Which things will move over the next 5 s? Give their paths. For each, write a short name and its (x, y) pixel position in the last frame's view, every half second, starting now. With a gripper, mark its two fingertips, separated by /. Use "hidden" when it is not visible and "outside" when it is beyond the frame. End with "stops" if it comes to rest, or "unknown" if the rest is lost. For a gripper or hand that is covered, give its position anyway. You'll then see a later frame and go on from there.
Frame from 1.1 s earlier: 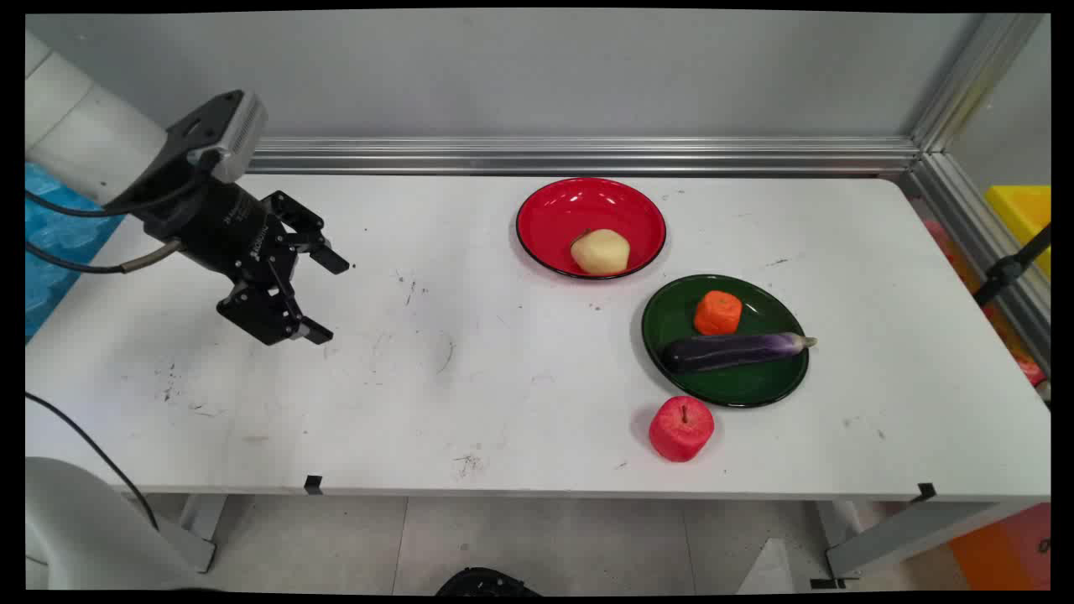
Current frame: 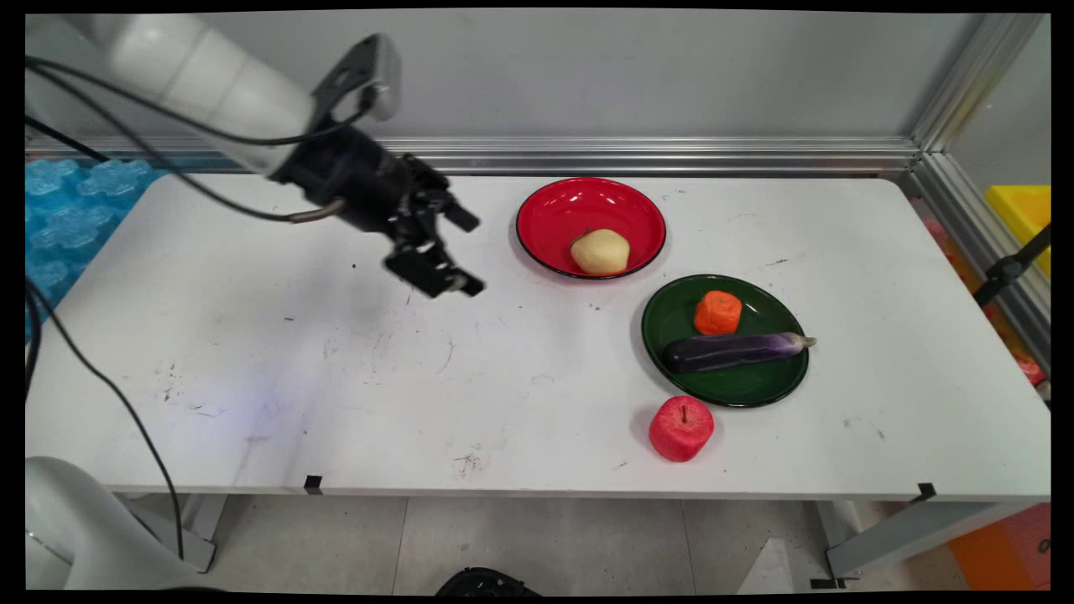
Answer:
orange carrot piece: (718, 314) (718, 314) (718, 314) (718, 314) (718, 314) (717, 313) (715, 313) (711, 308) (699, 286) (661, 236) (594, 180)
robot gripper: (480, 289)/(475, 223) (564, 270)/(550, 210) (654, 272)/(633, 213) (685, 296)/(666, 247) (716, 319)/(700, 282) (726, 328)/(713, 295) (722, 326)/(712, 295) (718, 323)/(709, 292) (705, 301)/(697, 271) (667, 251)/(660, 224) (600, 193)/(594, 168)

